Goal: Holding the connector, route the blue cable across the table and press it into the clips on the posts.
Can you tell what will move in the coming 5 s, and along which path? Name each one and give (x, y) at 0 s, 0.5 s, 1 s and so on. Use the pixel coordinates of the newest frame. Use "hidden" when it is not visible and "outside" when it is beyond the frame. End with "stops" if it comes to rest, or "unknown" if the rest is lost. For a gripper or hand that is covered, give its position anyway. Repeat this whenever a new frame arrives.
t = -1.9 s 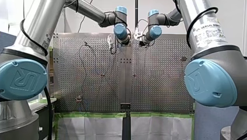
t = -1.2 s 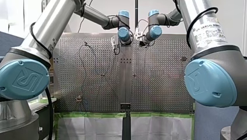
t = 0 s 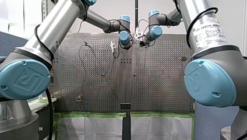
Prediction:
blue cable with connector: (103, 65) (103, 65) (103, 65) (103, 65) (103, 65) (103, 66) (104, 67) (104, 68) stops
robot's left gripper: (128, 46) (129, 45) (129, 45) (127, 43) (125, 49) (126, 55) (128, 69) (127, 74) (128, 85) (129, 81) (130, 78)
robot's right gripper: (141, 44) (141, 44) (141, 44) (140, 48) (138, 49) (140, 57) (141, 65) (145, 69) (145, 74) (146, 76) (148, 75)

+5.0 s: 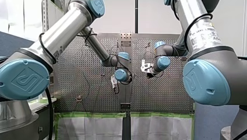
robot's left gripper: (130, 78) (128, 77) (128, 75) (127, 72) (128, 74) (130, 74) (136, 71) (146, 75) (147, 80) (149, 77) (147, 81)
robot's right gripper: (148, 75) (149, 75) (151, 75) (152, 74) (154, 74) (155, 75) (158, 75) (161, 76) stops

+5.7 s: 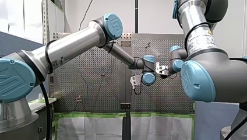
blue cable with connector: (108, 70) (108, 70) (108, 70) (108, 70) (108, 69) (108, 68) (108, 66) stops
robot's left gripper: (146, 77) (144, 84) (145, 80) (146, 79) (146, 72) (146, 67) (144, 58) (143, 44) (140, 42) (140, 47) (140, 44)
robot's right gripper: (161, 76) (161, 76) (161, 76) (160, 75) (160, 68) (160, 58) (160, 47) (159, 44) stops

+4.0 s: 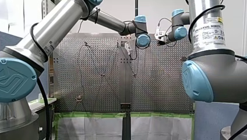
robot's left gripper: (140, 42) (140, 47) (140, 44) (141, 50) (142, 52) (141, 54) (145, 48) (147, 39) (138, 33) (128, 30) (121, 49)

